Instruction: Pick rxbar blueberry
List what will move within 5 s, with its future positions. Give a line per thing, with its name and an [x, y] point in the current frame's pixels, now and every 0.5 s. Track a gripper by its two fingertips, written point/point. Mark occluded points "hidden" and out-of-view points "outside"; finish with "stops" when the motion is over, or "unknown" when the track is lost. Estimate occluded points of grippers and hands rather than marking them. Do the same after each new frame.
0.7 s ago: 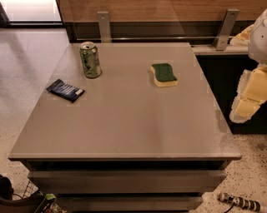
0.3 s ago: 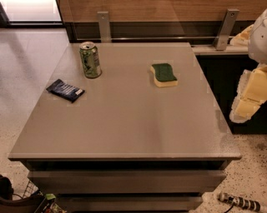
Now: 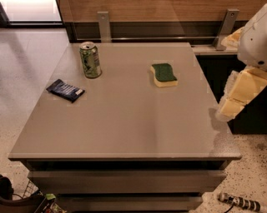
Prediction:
robot gripper: [221, 118]/[223, 42] [178, 114]/[193, 46] [136, 111]/[164, 51] [107, 109]/[144, 54] [106, 108]/[142, 53] [89, 113]/[124, 63] [77, 115]/[110, 68] [67, 115]/[99, 71] [60, 115]/[90, 73] [53, 115]/[82, 76] [50, 116]/[78, 78]

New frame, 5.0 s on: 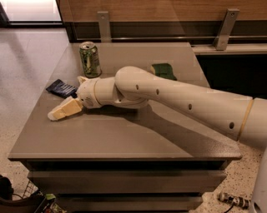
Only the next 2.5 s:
robot gripper: [50, 116]/[78, 78] [51, 106]/[73, 80] [53, 101]/[70, 81] [55, 98]/[68, 82] [58, 95]/[67, 83] [58, 95]/[67, 83]

